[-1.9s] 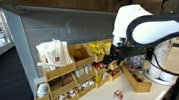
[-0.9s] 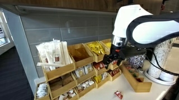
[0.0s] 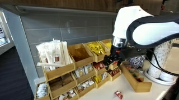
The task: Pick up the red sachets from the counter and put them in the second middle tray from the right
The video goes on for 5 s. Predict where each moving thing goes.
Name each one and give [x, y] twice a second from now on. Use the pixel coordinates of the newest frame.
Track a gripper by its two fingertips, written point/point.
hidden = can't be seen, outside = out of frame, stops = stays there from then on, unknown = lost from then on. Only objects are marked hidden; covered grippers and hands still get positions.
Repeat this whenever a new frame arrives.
gripper: [118, 66]/[107, 69] [118, 77]/[110, 82] [117, 82]/[109, 87] [117, 83]/[110, 89] [118, 86]/[113, 93] [119, 89]/[115, 96] [116, 92]/[115, 95] [116, 93]/[115, 93] [112, 87]/[112, 87] [110, 80]/[109, 83] [112, 79]/[110, 85]

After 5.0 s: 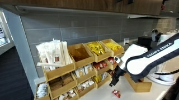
red sachet: [116, 94] [116, 94] [116, 94] [115, 91] [113, 87] [111, 79] [107, 70] [106, 67] [106, 67] [105, 64] [103, 66]
gripper: [112, 79]/[110, 85] [116, 84]/[115, 92] [116, 90]/[116, 97] [116, 93]/[115, 95] [114, 89]/[113, 89] [109, 78]/[109, 79] [106, 70]/[105, 70] [105, 66]/[104, 66] [105, 66]/[104, 66] [102, 64]/[102, 64] [103, 66]/[102, 66]

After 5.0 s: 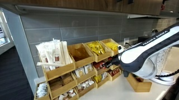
red sachet: [103, 66] [101, 66] [100, 66] [99, 67] stops
gripper: [103, 66]/[102, 66] [100, 65]/[99, 65] [99, 66]/[98, 66] [98, 66]/[98, 67] [99, 65]/[97, 66] [101, 62]/[96, 65] [102, 61]/[97, 66] [105, 62]/[99, 67] [103, 62]/[97, 67] [102, 63]/[97, 68] [103, 62]/[98, 67]

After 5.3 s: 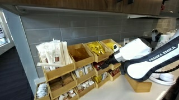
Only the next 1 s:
gripper: [104, 63]/[99, 68] [109, 62]/[105, 68] [114, 60]/[110, 66]

